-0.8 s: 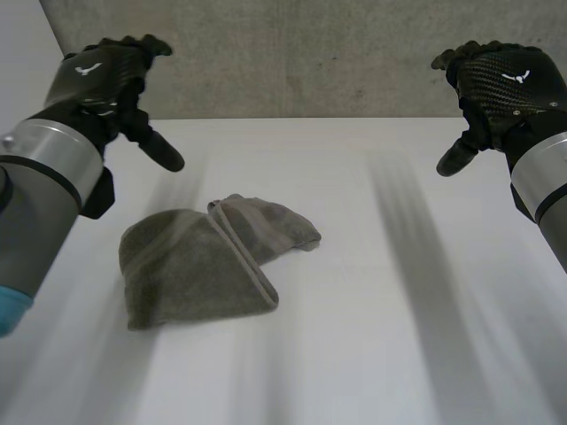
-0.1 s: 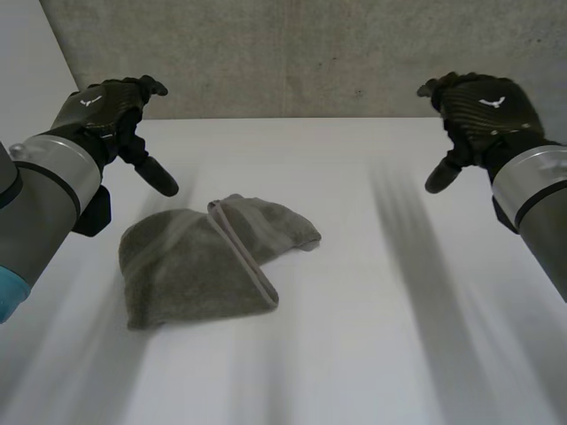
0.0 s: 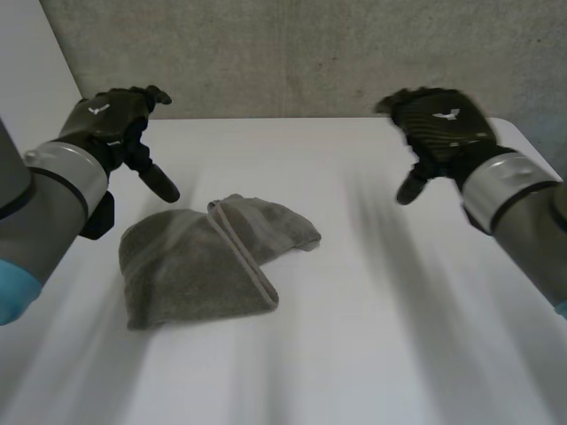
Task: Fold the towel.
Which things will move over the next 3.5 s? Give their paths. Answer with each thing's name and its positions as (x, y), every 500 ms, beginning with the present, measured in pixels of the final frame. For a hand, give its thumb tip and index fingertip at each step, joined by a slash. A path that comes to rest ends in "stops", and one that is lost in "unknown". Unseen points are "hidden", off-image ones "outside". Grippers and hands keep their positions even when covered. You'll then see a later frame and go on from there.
gray towel: (209, 262) (208, 266) (234, 240) (296, 290) (307, 304) (304, 304) (301, 304) (301, 218)
left robot hand: (175, 197)/(168, 102) (168, 265)/(175, 198) (160, 220)/(166, 185) (192, 273)/(206, 240) (205, 300)/(220, 270) (210, 314)/(225, 288) (215, 328)/(230, 305) (166, 211)/(174, 184)
right robot hand: (401, 200)/(377, 110) (286, 243)/(256, 196) (315, 204)/(298, 174) (421, 297)/(369, 229) (436, 310)/(384, 248) (425, 293)/(387, 252) (415, 276)/(389, 256) (435, 193)/(416, 162)

